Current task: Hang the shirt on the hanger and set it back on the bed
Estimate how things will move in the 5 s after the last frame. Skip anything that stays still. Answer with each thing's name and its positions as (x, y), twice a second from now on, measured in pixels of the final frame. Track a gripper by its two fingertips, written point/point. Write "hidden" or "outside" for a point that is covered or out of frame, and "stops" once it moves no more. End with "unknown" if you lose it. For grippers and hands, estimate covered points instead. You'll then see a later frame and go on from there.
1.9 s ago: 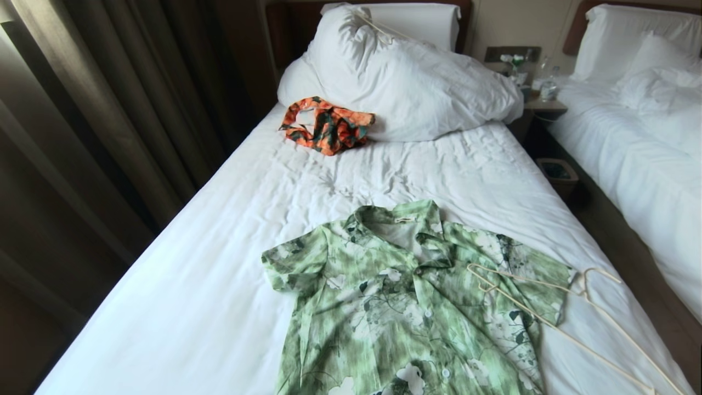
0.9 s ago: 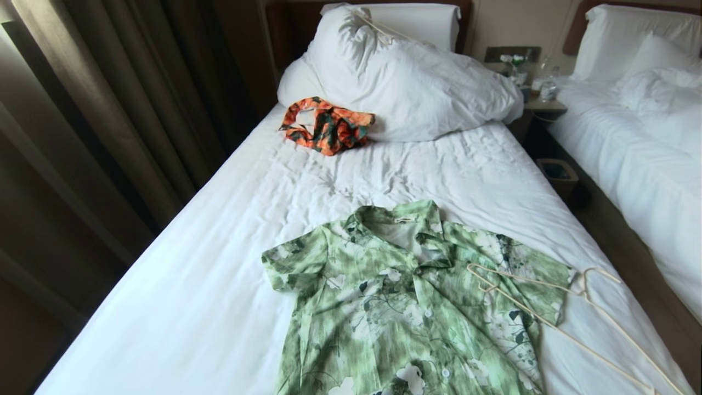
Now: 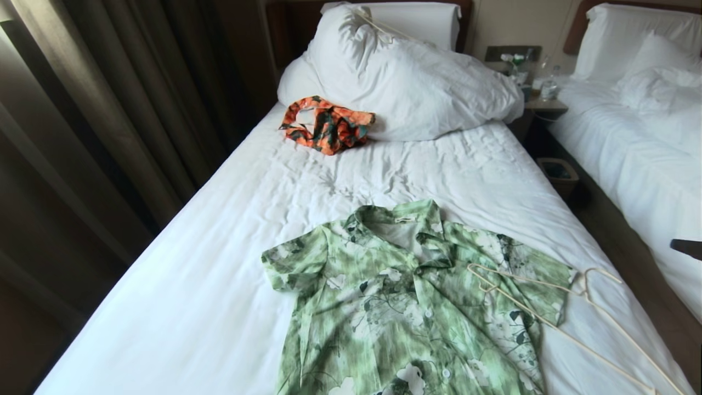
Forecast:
robot's right gripper: (663, 240)/(664, 240) (613, 265)/(613, 266) (637, 309)/(637, 309) (656, 333)/(656, 333) (641, 324)/(650, 334) (625, 314)/(634, 329) (608, 310)/(617, 325) (600, 316)/(607, 328) (591, 317)/(596, 329) (590, 322)/(597, 332) (575, 339)/(583, 340)

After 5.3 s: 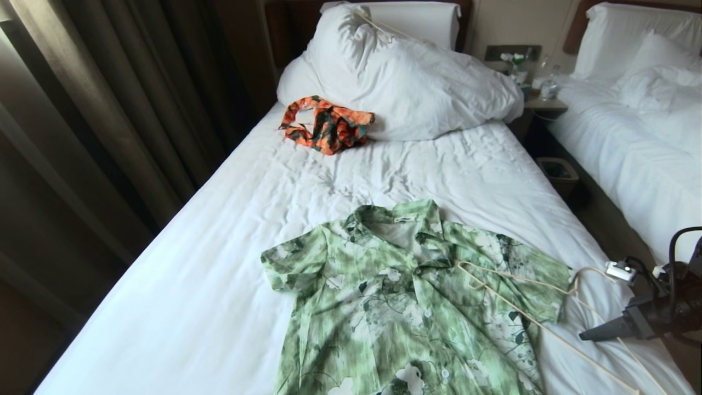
cream wire hanger: (573, 326) (572, 325) (573, 321) (580, 311) (591, 298) (578, 272) (561, 250) (569, 229) (580, 208) (585, 201) (588, 198)
robot's left gripper: outside outside outside outside outside outside outside outside outside (31, 386)/(32, 386) (189, 281)/(190, 281)
robot's right gripper: (571, 335)/(577, 336) (572, 336)/(576, 337) (576, 335)/(576, 335) (587, 319)/(587, 319) (603, 305)/(603, 304) (588, 284)/(588, 282) (575, 266)/(575, 264) (585, 228)/(584, 226) (600, 220)/(599, 218) (607, 212)/(606, 210) (607, 200)/(606, 198)

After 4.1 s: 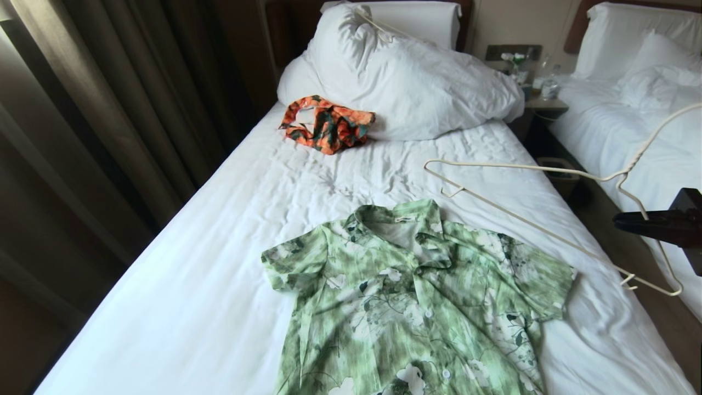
cream wire hanger: (584, 203) (586, 200) (588, 197) (591, 196) (595, 202) (598, 209) (599, 211) (598, 215) (585, 221) (572, 221) (559, 220)
robot's left gripper: outside (68, 359)/(69, 360) (230, 264)/(231, 264) (322, 235)/(323, 235) (343, 229)/(347, 229) (347, 223)/(374, 219) (345, 228)/(377, 224) (349, 228)/(369, 225) (357, 218)/(358, 217) (382, 198)/(384, 197) (420, 191)/(422, 191)
robot's right gripper: (604, 218)/(603, 216) (606, 210)/(605, 208) (606, 198)/(605, 196) (610, 196)/(609, 194) (611, 199)/(610, 198) (611, 204)/(611, 202) (614, 205)/(613, 204) (611, 208)/(610, 207) (601, 212)/(601, 211) (565, 219)/(564, 217) (552, 221)/(552, 219)

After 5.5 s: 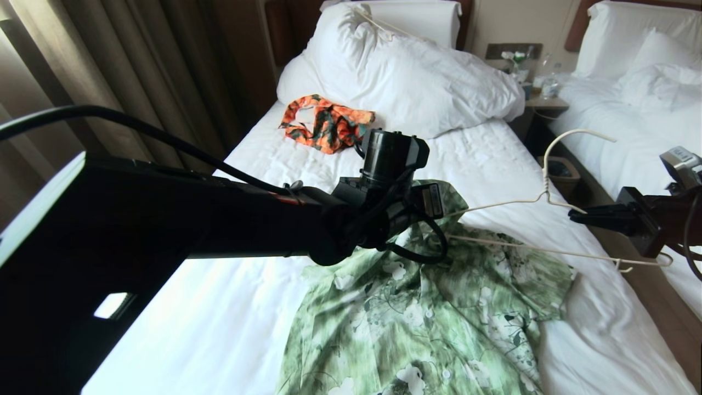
green floral shirt: (421, 306) (428, 308) (435, 309) (442, 310) (449, 312) (455, 314) (466, 315) (470, 316) (467, 317) stops
cream wire hanger: (546, 219) (548, 215) (550, 213) (550, 213) (552, 220) (550, 232) (540, 239) (529, 244) (523, 248) (518, 251) (516, 250)
robot's left gripper: (420, 197)/(422, 197) (432, 199)/(434, 199) (463, 181)/(465, 181) (487, 197)/(490, 196) (484, 177)/(486, 177) (527, 209)/(529, 209) (566, 219)/(569, 219) (584, 238)/(587, 239) (560, 247)/(571, 250) (536, 246)/(591, 266) (532, 259)/(610, 290)
robot's right gripper: (562, 212)/(562, 211) (567, 208)/(566, 206) (566, 204)/(566, 202) (569, 205)/(569, 203) (571, 212)/(570, 211) (569, 220)/(568, 219) (563, 225)/(562, 224) (550, 234)/(549, 233) (542, 241)/(541, 240) stops

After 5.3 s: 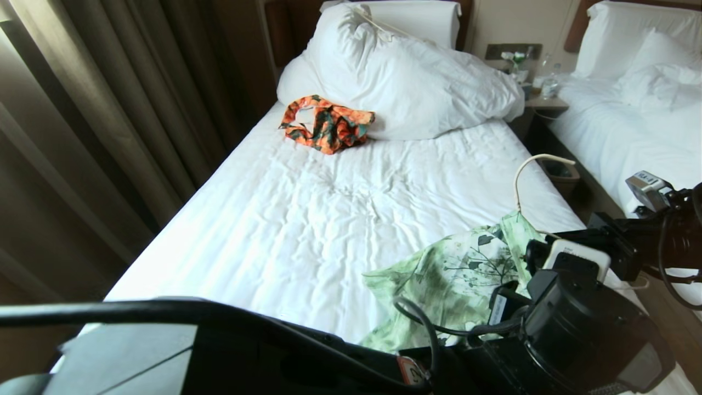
robot's left gripper: (515, 281)/(594, 315) (484, 289)/(532, 309) (482, 267)/(484, 268) (472, 247)/(498, 262) (450, 230)/(490, 255) (453, 218)/(499, 243) (464, 221)/(513, 248) (468, 226)/(514, 252) (489, 238)/(499, 243) (492, 234)/(499, 238) (485, 235)/(489, 237)
robot's right gripper: (540, 238)/(539, 236) (540, 236)/(539, 235) (542, 236)/(541, 234) (542, 237)/(541, 235) (542, 236)/(541, 235) (542, 236)/(541, 235) (541, 240)/(540, 239) (541, 240)/(540, 239) (543, 237)/(542, 236) (549, 240)/(543, 232) (579, 248)/(558, 219)

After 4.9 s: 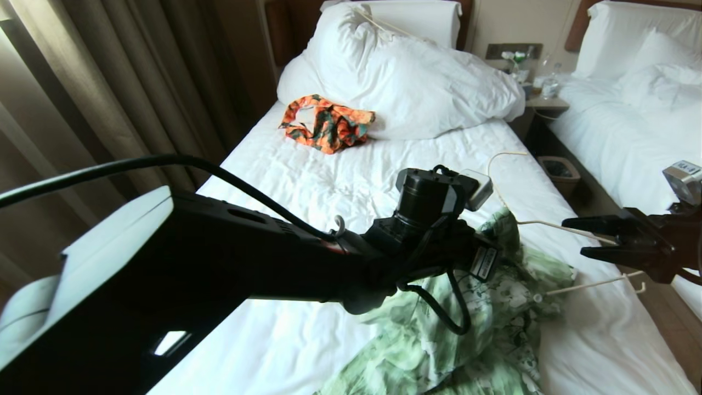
green floral shirt: (451, 314) (430, 302) (409, 289) (391, 278) (382, 270) (382, 268) (380, 264) (377, 257) (373, 255) stops
cream wire hanger: (520, 244) (477, 217) (434, 191) (397, 168) (387, 155) (389, 152) (387, 145) (384, 135) (382, 131) stops
robot's left gripper: (486, 234)/(491, 237) (464, 227)/(468, 229) (425, 193)/(429, 194) (393, 167)/(397, 168) (385, 155)/(389, 156) (386, 151)/(391, 153) (387, 148)/(391, 149) (380, 134)/(385, 135) (378, 131)/(382, 132) stops
robot's right gripper: (574, 248)/(555, 222) (607, 238)/(585, 210) (639, 203)/(638, 203) (637, 205)/(637, 204) (605, 208)/(604, 208) (553, 206)/(552, 206) (530, 231)/(530, 232) (535, 240)/(535, 240) (499, 234)/(500, 234) (468, 242)/(469, 242) (440, 234)/(457, 226)

